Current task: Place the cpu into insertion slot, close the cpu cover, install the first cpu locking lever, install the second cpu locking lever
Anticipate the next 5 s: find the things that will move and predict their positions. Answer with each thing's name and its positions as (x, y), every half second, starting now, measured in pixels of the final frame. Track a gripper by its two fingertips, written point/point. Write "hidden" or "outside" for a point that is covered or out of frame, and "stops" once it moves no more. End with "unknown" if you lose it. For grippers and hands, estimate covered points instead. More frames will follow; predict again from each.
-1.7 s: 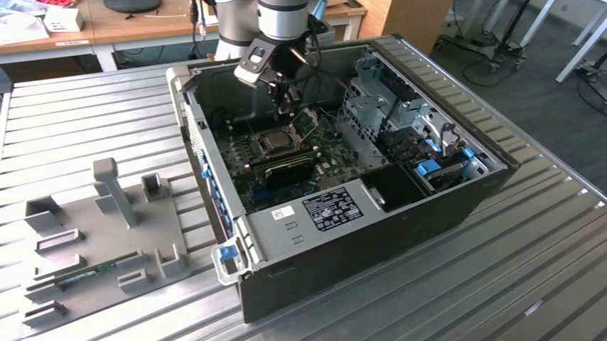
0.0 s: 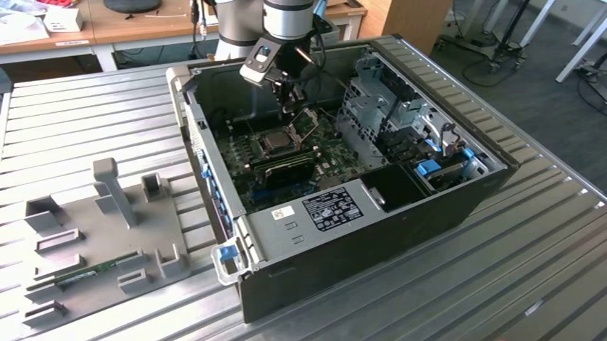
gripper: (287, 120)/(287, 120) (288, 120)/(288, 119) (291, 119)/(291, 119) (293, 118)/(293, 118) (293, 117)/(293, 117) (295, 117)/(295, 117) (299, 116)/(299, 116) (302, 115)/(302, 115) (306, 114)/(306, 114) (309, 113)/(309, 113) (313, 112)/(313, 112)

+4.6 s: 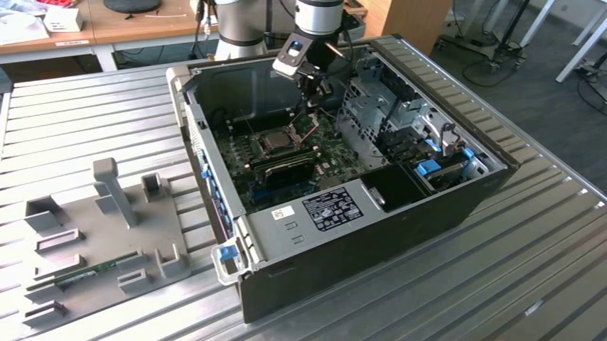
gripper: (310, 113)/(310, 113) (313, 112)/(313, 112) (316, 111)/(316, 111) (320, 110)/(320, 110) (322, 110)/(322, 110) (323, 109)/(323, 109) (323, 110)/(323, 110) (323, 112)/(323, 112) stops

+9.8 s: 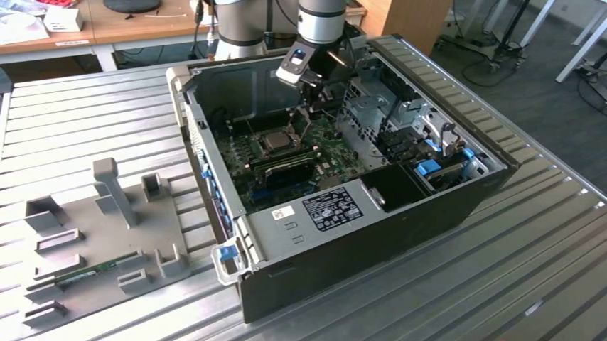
metal CPU socket cover: (299, 123) (297, 123) (295, 123) (293, 123) (285, 130) (278, 141) stops
gripper: (313, 118)/(312, 118) (310, 118)/(310, 118) (307, 119)/(306, 119) (302, 121)/(302, 121) (299, 122)/(299, 122) (299, 122)/(299, 122) (298, 122)/(298, 122) (297, 123)/(297, 123) (296, 123)/(296, 123) (293, 125)/(293, 125) (288, 127)/(288, 127)

